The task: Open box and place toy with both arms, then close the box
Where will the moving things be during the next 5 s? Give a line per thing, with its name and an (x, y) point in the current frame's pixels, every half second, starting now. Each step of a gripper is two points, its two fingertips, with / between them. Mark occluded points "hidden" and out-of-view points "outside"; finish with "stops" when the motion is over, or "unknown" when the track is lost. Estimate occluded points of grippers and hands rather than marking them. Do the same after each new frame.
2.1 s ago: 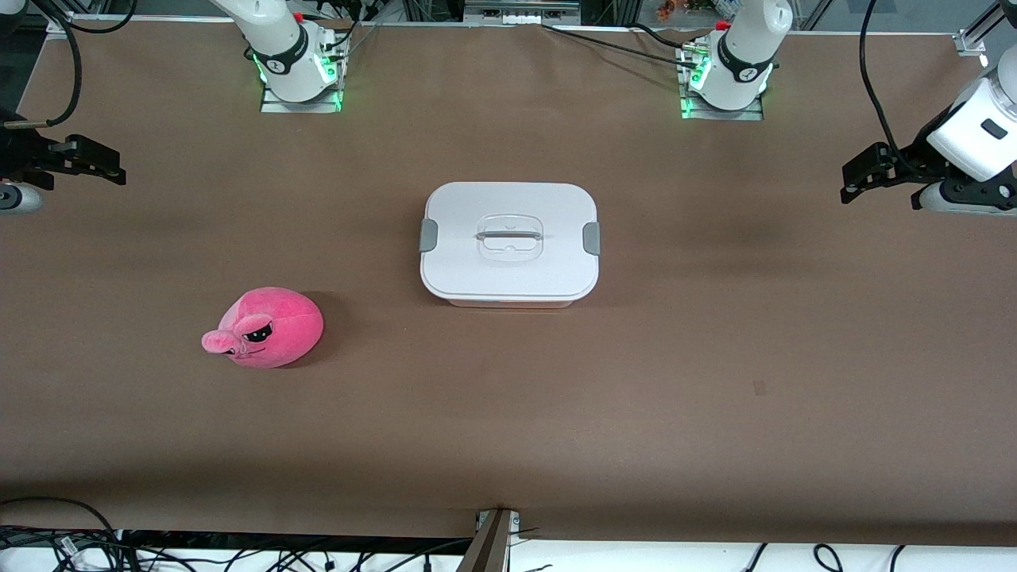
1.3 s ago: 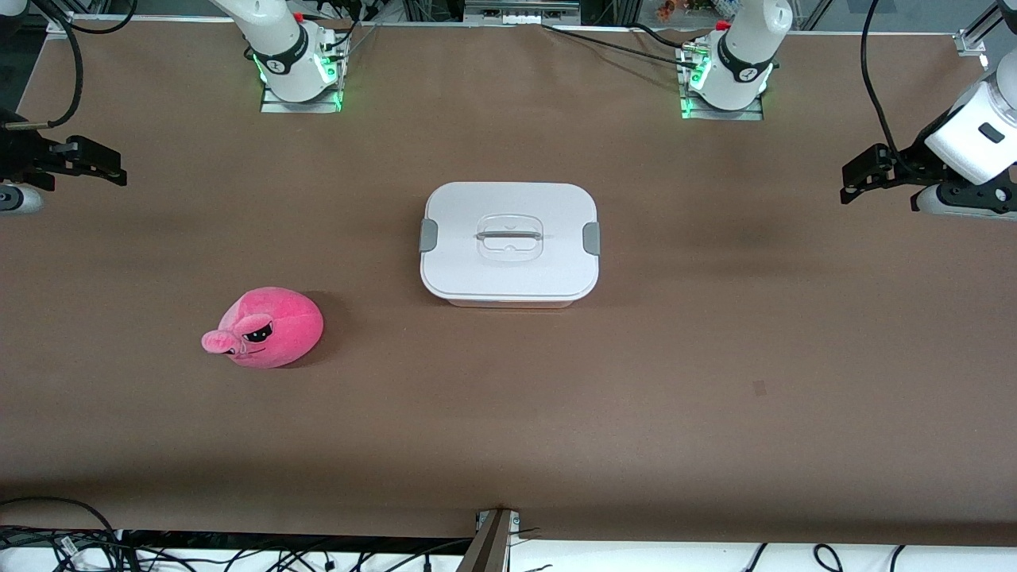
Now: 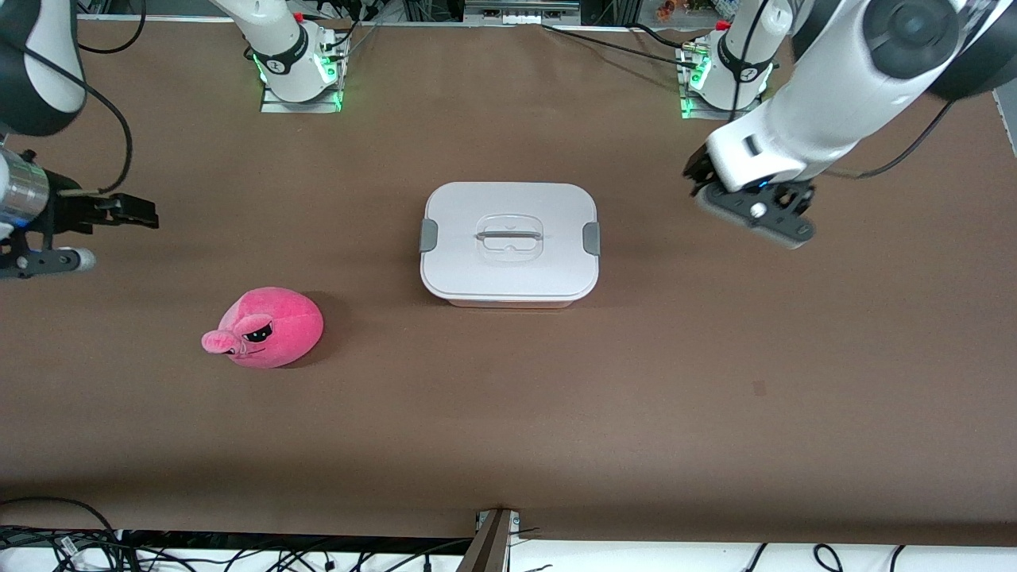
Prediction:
pink plush toy: (267, 327) (267, 327) (267, 327) (267, 327) (269, 329) (273, 331) (274, 325) (288, 302) (351, 257) (400, 237) (425, 233)
white box lid with grey clips: (510, 240) (510, 240) (510, 240) (510, 240) (510, 240) (510, 240) (519, 242) (562, 258) (685, 310) (767, 326) (786, 331)
robot's left gripper: (695, 193)/(751, 218) (598, 209)/(635, 249) (525, 214)/(546, 259) (514, 220)/(525, 265) (505, 220)/(508, 244) (507, 232)/(508, 235) (507, 231)/(507, 235) (548, 241)/(548, 245) (696, 308)/(697, 312) (788, 326)/(789, 330) (784, 325)/(785, 329)
robot's right gripper: (94, 228)/(154, 223) (154, 269)/(208, 257) (194, 300)/(241, 284) (214, 316)/(258, 299) (221, 335)/(263, 319) (247, 334)/(261, 329) (258, 336)/(262, 334) (254, 300)/(258, 298) (337, 252)/(340, 249) (404, 222)/(406, 218) (428, 222)/(430, 217)

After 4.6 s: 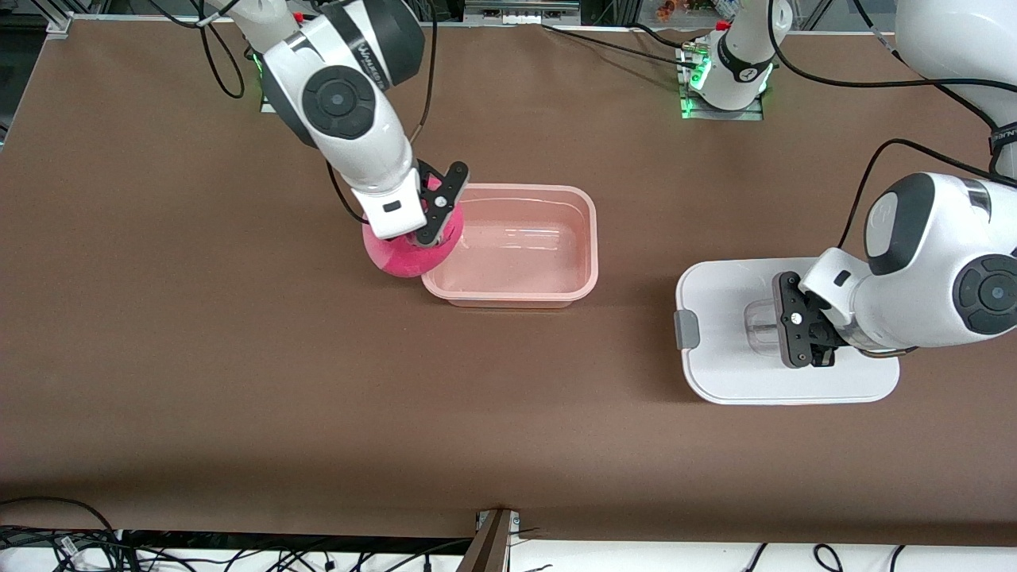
pink plush toy: (413, 232) (429, 233) (460, 241) (501, 252) (502, 253) (502, 253) hidden hidden hidden hidden hidden
white box lid with grey clips: (788, 331) (785, 331) (781, 330) (777, 329) (677, 297) (567, 250) (511, 234) stops
robot's left gripper: (787, 325)/(788, 329) (784, 324)/(785, 329) (782, 324)/(782, 328) (778, 324)/(779, 328) (694, 300)/(693, 304) (547, 225)/(546, 229) (505, 229)/(505, 232) stops
robot's right gripper: (411, 222)/(413, 217) (433, 221)/(435, 217) (475, 237)/(490, 210) (419, 261)/(457, 222) (244, 297)/(298, 271) (168, 291)/(228, 274) (75, 247)/(141, 244) (22, 223)/(89, 224) (27, 202)/(92, 204) (50, 195)/(115, 193) (53, 197)/(117, 195)

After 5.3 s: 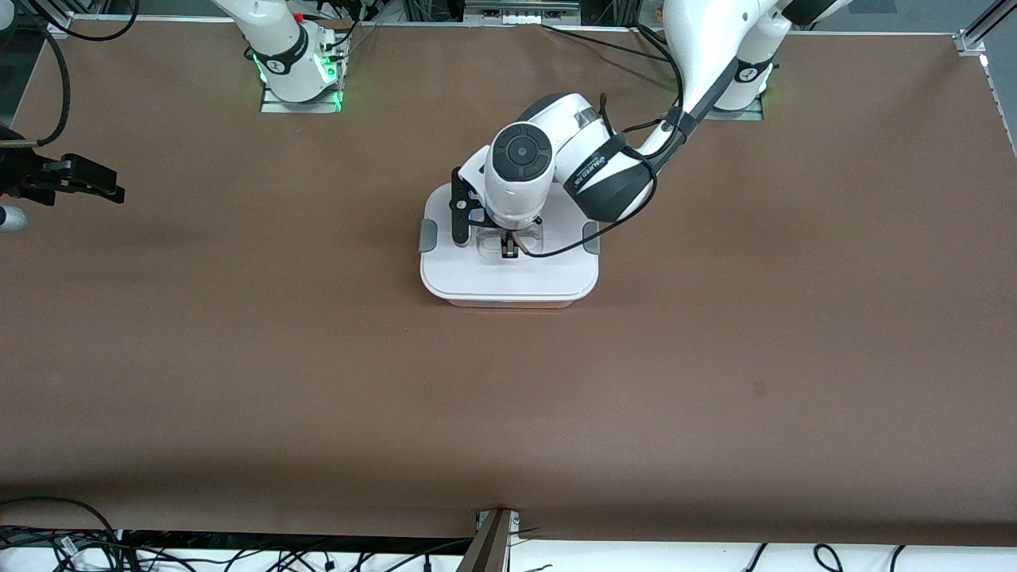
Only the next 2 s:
robot's left gripper: (507, 233)/(507, 237) (509, 222)/(510, 249) (583, 223)/(597, 274) (692, 255)/(739, 300) (802, 233)/(871, 248)

